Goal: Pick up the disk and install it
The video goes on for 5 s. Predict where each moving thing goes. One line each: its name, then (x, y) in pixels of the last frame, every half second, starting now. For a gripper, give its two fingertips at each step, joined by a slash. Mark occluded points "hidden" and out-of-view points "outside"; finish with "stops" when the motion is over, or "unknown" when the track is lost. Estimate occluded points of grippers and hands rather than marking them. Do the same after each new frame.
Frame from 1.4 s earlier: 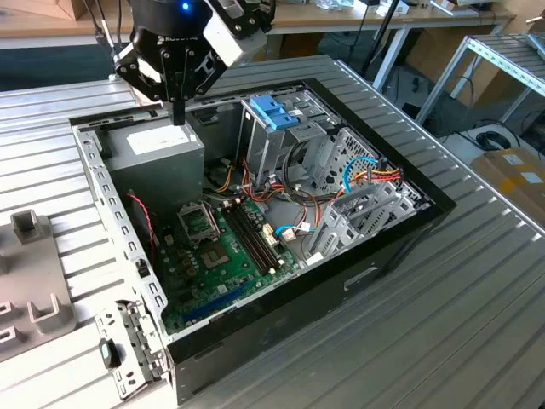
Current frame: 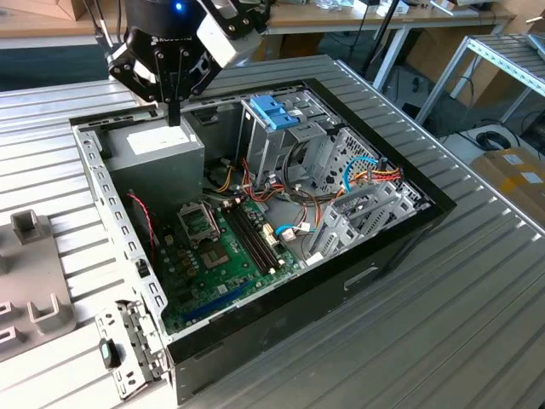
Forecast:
gripper: (178, 126)/(178, 126) (176, 126)/(176, 126) (175, 126)/(174, 127) (173, 127)/(172, 127) (171, 127)/(171, 127) (169, 128)/(168, 128) (166, 128)/(166, 128) (162, 129)/(162, 129) (158, 130)/(158, 130) (151, 132)/(151, 132) (147, 133)/(146, 133)

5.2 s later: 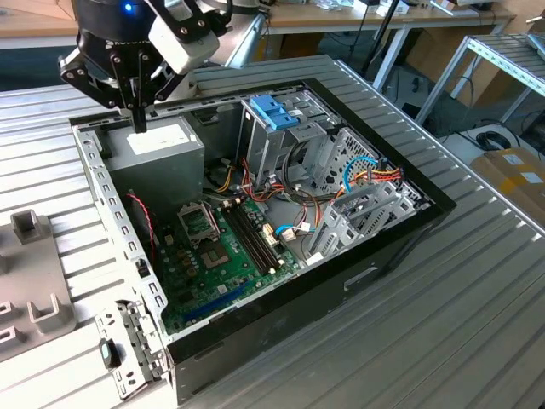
gripper: (145, 133)/(145, 133) (140, 134)/(140, 134) (135, 135)/(135, 135) (130, 136)/(130, 136) (125, 137)/(125, 137) (120, 138)/(120, 138) (116, 139)/(115, 139) (110, 141)/(110, 141) (104, 142)/(104, 142) (96, 144)/(96, 144) (90, 145)/(89, 145)

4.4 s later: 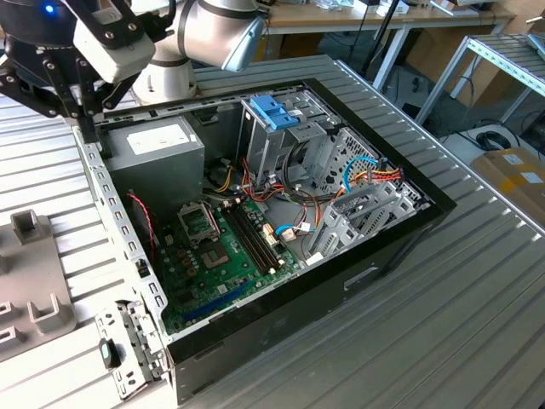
gripper: (98, 143)/(97, 143) (91, 145)/(91, 145) (84, 146)/(84, 146) (76, 148)/(76, 148) (66, 150)/(66, 150) (55, 153)/(55, 153) (42, 156)/(42, 156) (34, 157)/(33, 157) (24, 159)/(24, 160) (15, 161)/(15, 161) (7, 163)/(7, 163)

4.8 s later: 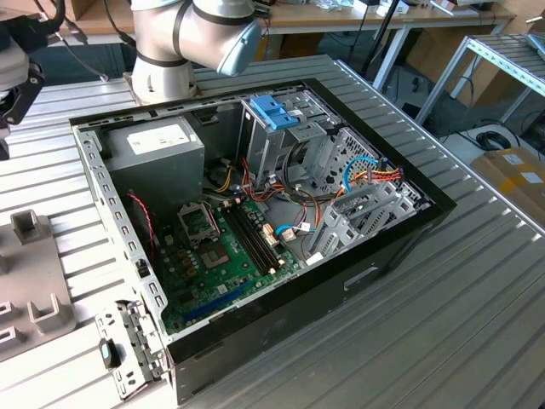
gripper: (10, 163)/(10, 163) (2, 165)/(2, 165) outside outside outside outside outside outside outside outside outside

